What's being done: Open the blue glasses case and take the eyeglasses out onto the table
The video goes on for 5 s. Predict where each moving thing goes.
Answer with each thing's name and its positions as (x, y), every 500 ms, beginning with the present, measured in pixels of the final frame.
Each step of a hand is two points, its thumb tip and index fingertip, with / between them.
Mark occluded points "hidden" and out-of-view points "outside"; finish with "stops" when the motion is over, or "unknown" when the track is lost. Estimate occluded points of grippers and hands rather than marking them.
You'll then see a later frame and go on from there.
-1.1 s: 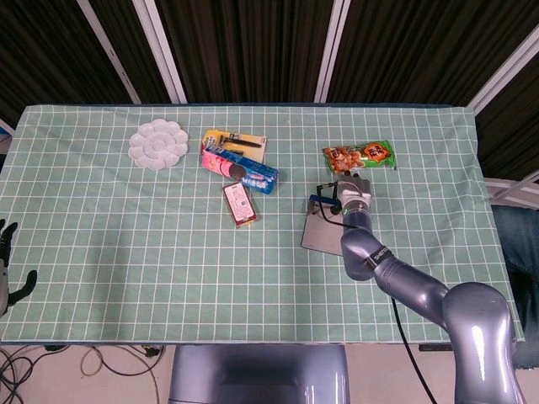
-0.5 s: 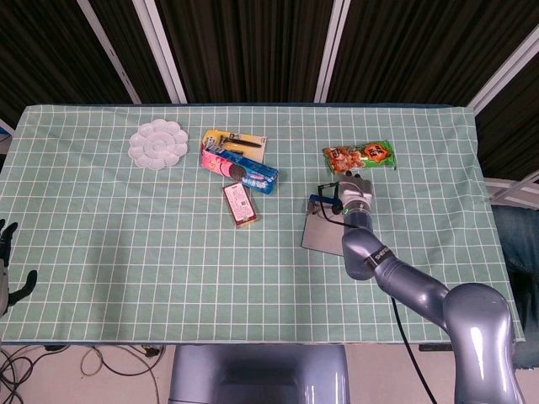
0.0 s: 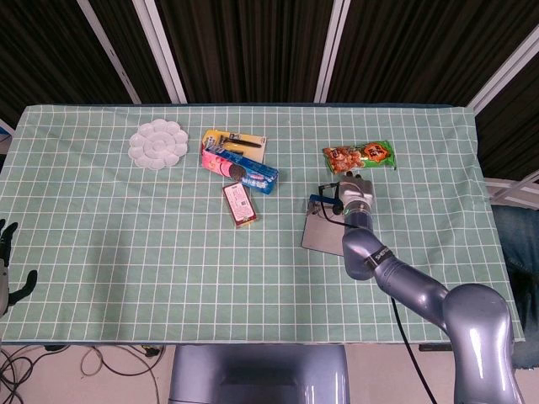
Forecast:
blue glasses case: (334, 226) (334, 226) (333, 225) (331, 223) (326, 222) (318, 219) (312, 214) (309, 210) (307, 211) (327, 192) (368, 178)
thin-framed eyeglasses: (334, 212) (334, 212) (334, 211) (332, 209) (327, 207) (321, 205) (316, 205) (314, 220) (316, 250) stops
right hand: (339, 205)/(349, 173) (339, 205)/(349, 173) (338, 203)/(346, 171) (335, 203)/(342, 168) (330, 201)/(336, 164) (322, 199)/(327, 160) (317, 194)/(320, 152) (313, 192)/(314, 148) (312, 193)/(311, 150) (334, 173)/(338, 129) (376, 159)/(384, 113)

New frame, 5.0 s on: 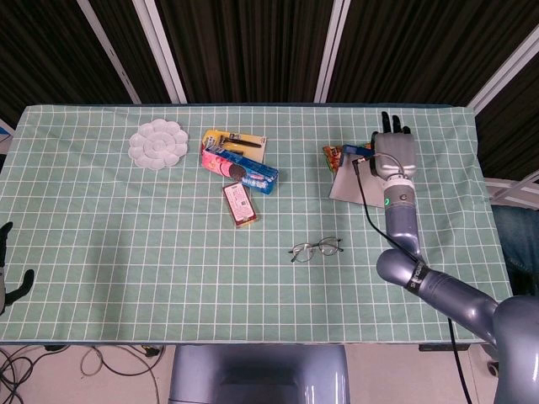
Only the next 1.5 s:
blue glasses case: (368, 178) (379, 187) stops
right hand: (376, 159)/(384, 113) (388, 191)/(402, 136) (391, 196)/(407, 137) (400, 205)/(416, 142)

